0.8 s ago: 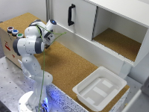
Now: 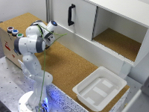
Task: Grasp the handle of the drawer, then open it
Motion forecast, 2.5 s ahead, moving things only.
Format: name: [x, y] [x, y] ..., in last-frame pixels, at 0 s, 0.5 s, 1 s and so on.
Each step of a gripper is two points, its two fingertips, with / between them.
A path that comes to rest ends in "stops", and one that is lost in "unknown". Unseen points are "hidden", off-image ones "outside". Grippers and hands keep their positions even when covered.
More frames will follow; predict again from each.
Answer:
gripper: [46, 45]/[41, 39] [45, 44]/[42, 40] [44, 43]/[43, 41] [44, 43]/[43, 41] [46, 44]/[45, 42] [47, 44]/[45, 42]

